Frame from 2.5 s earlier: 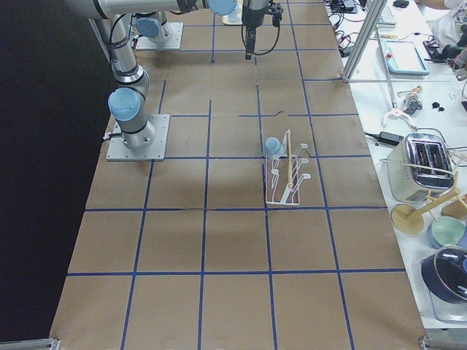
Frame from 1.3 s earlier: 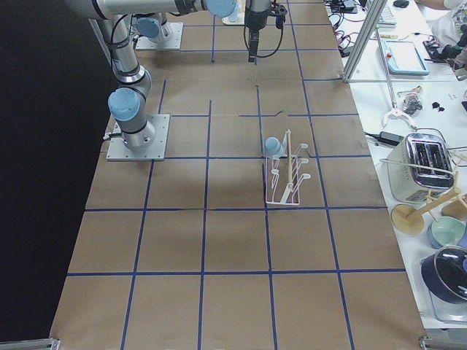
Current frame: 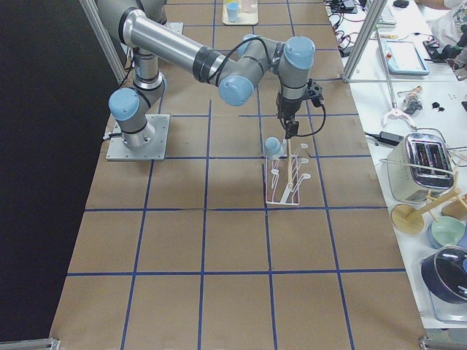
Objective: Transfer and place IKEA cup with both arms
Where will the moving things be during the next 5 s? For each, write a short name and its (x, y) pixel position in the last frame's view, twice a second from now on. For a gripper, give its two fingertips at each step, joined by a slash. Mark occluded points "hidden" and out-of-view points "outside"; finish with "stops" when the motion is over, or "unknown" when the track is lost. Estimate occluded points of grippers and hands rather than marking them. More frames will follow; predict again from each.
light blue cup: (274, 147) (274, 147) (274, 147) (274, 147) (274, 147) (274, 147) (274, 146) (276, 142) (270, 121) (263, 101) hidden
robot's right gripper: (279, 121)/(286, 140) (273, 128)/(279, 147) (270, 131)/(276, 149) (270, 135)/(275, 153) (270, 136)/(276, 153) (270, 138)/(274, 153) (271, 138)/(275, 151) (275, 130)/(278, 143) (269, 110)/(272, 124) (259, 82)/(262, 98) (247, 42)/(246, 61)

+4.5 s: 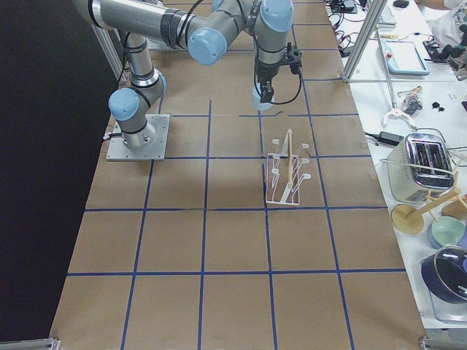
robot's right gripper: (258, 79)/(260, 95) (246, 39)/(244, 58) (239, 16)/(236, 34) (240, 0)/(237, 17) outside/(240, 4) outside/(241, 3) outside/(240, 3) outside/(240, 3) outside/(241, 3) outside/(241, 4) outside/(243, 12)

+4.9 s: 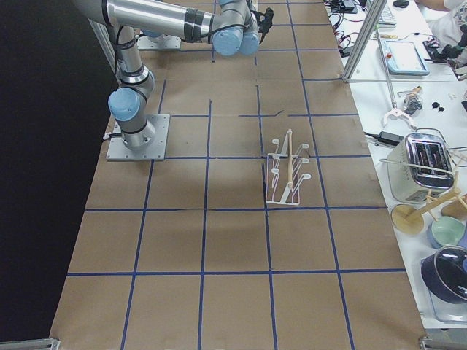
robot's left gripper: outside outside outside outside (248, 0)/(248, 0) (248, 9)/(247, 9) (246, 10)/(246, 11) (248, 7)/(245, 11) outside outside outside
robot's right gripper: outside/(242, 8) (248, 10)/(243, 33) (254, 17)/(249, 42) (259, 28)/(257, 51) (261, 41)/(260, 56) stops

